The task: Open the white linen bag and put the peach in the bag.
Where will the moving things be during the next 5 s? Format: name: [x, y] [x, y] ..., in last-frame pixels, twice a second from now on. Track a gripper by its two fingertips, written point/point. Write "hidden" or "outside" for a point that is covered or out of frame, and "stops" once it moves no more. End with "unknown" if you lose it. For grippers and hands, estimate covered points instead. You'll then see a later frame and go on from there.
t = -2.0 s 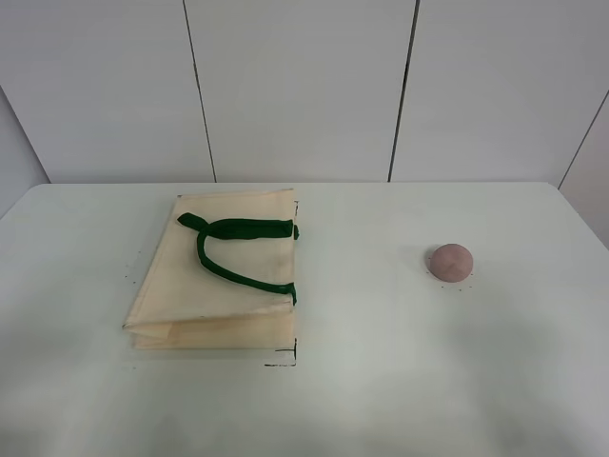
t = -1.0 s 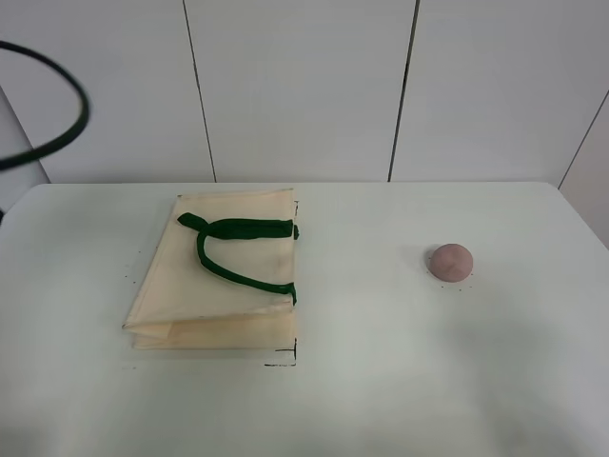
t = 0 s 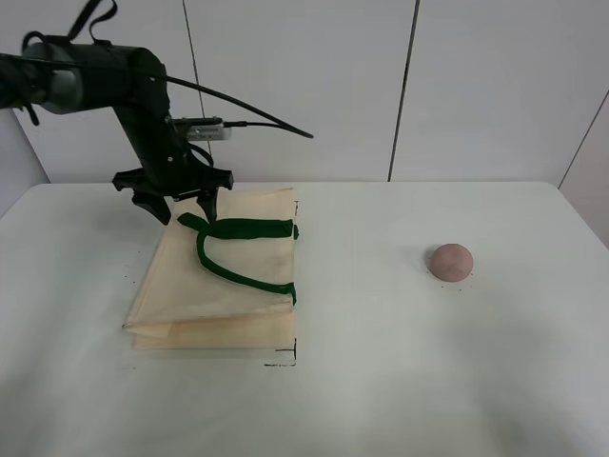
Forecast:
white linen bag with green handles: [221, 271] [221, 271] [221, 271] [219, 269] [212, 255] [223, 236] [226, 231] stops
pink peach: [451, 263] [451, 263] [451, 263] [451, 263] [451, 263] [451, 263] [451, 263] [451, 263] [451, 263] [449, 258] [428, 149]
left gripper: [167, 225]/[212, 223] [183, 251]/[225, 253] [194, 262]/[220, 262] [197, 237]/[204, 237] [181, 115]/[189, 116] [163, 64]/[172, 66] [160, 57]/[168, 59] stops
right gripper: outside outside outside outside outside outside [507, 235]/[585, 228] [443, 235]/[503, 227] [424, 270]/[479, 262] [444, 266]/[455, 260] [421, 159]/[433, 153]

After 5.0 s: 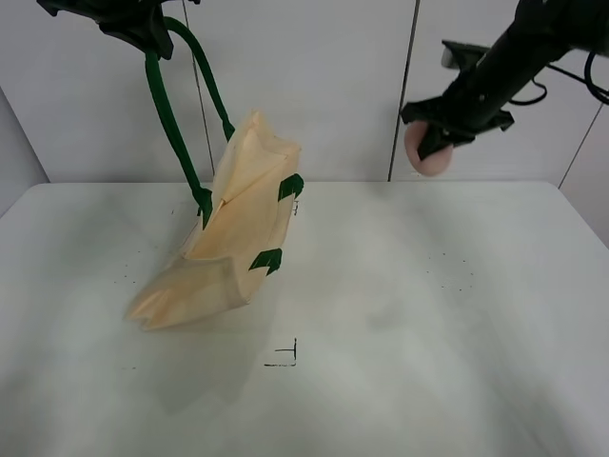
white linen bag with green handles: [226, 231] [226, 231] [226, 233] [232, 236] [234, 236] [234, 236] [234, 236] [234, 236] [234, 236] [234, 237] [237, 256]
pink peach: [428, 149] [298, 145] [254, 193] [219, 244] [219, 247] [219, 248] [219, 248] [219, 248] [219, 248] [219, 248] hidden
left gripper: [160, 57]/[168, 59] [161, 57]/[169, 59] [162, 57]/[170, 59] [164, 57]/[172, 59] [163, 58]/[171, 60] [163, 58]/[171, 60] [163, 58]/[171, 60] [163, 58]/[171, 60] [163, 58]/[171, 60] [164, 61]/[173, 63] [203, 143]/[211, 144]
right gripper: [421, 159]/[433, 153] [292, 153]/[304, 148] [240, 207]/[257, 198] [257, 212]/[308, 192] [364, 190]/[419, 177] [442, 179]/[500, 177] [470, 196]/[536, 193] [526, 240]/[607, 232] outside outside outside

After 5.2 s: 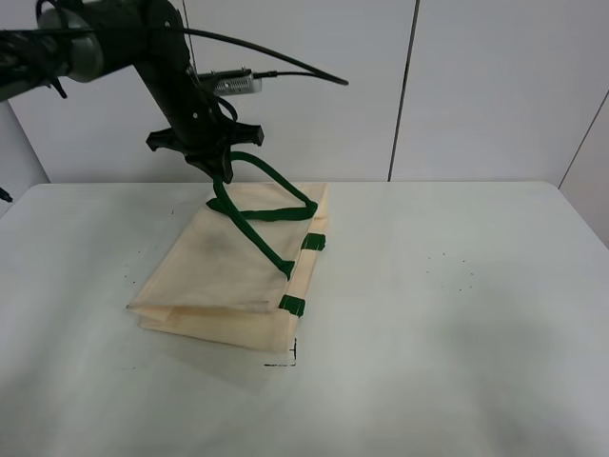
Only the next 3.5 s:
left gripper: [222, 182]/[229, 183] [197, 195]/[232, 197] [138, 194]/[178, 195] [71, 215]/[119, 212] [22, 244]/[79, 241] outside outside outside

